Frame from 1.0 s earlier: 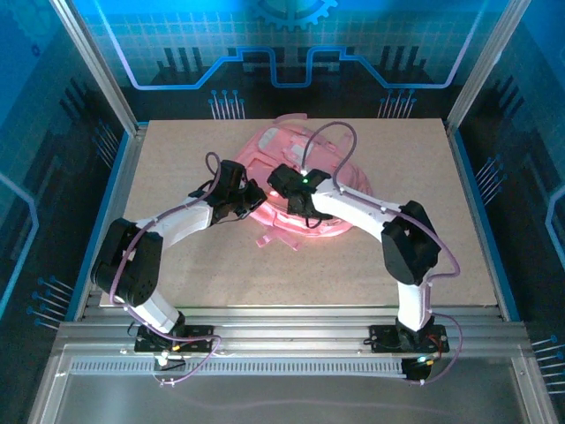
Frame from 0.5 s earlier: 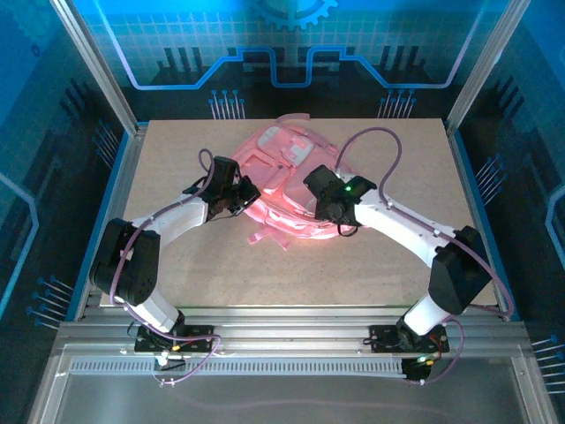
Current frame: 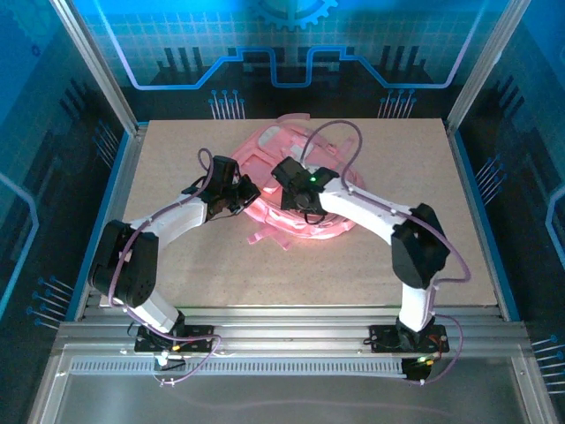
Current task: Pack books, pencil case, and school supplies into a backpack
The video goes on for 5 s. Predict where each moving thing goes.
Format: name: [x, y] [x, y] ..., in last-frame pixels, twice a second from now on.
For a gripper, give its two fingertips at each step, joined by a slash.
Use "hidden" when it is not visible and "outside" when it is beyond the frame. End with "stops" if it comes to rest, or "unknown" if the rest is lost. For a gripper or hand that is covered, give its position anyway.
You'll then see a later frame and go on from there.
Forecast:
pink backpack: [295, 179] [295, 179] [288, 179] [288, 179] [286, 178] [286, 175] [286, 173] [287, 172] [286, 173] [285, 179] [282, 178]
robot's left gripper: [256, 189]/[256, 189] [256, 188]/[256, 188] [245, 182]/[245, 182] [245, 181]/[245, 181] [244, 178]/[244, 178] [239, 173]/[251, 165] [257, 206]/[268, 195] [275, 197]/[275, 197] [265, 197]/[265, 197] [221, 176]/[233, 165] [220, 214]/[234, 197]
robot's right gripper: [292, 197]/[317, 201] [310, 208]/[335, 210] [328, 209]/[351, 210] [305, 209]/[322, 206] [302, 215]/[311, 213] [299, 215]/[299, 215] [289, 213]/[289, 213] [296, 213]/[296, 213] [340, 195]/[340, 195] [310, 215]/[310, 215] [273, 213]/[274, 213]

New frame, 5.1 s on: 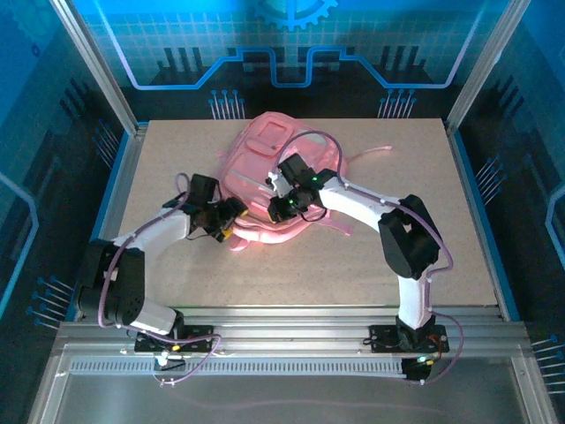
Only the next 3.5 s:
robot's left gripper: [229, 224]/[243, 208] [246, 216]/[246, 216] [248, 206]/[248, 206] [243, 208]/[243, 208] [236, 219]/[242, 213] [193, 216]/[222, 203] [165, 208]/[195, 201] [171, 209]/[200, 204]
robot's right gripper: [271, 213]/[271, 213] [302, 211]/[303, 211] [313, 187]/[314, 187] [321, 180]/[341, 176] [370, 209]/[402, 209] [374, 199]/[405, 200] [371, 197]/[402, 197] [371, 197]/[401, 196]

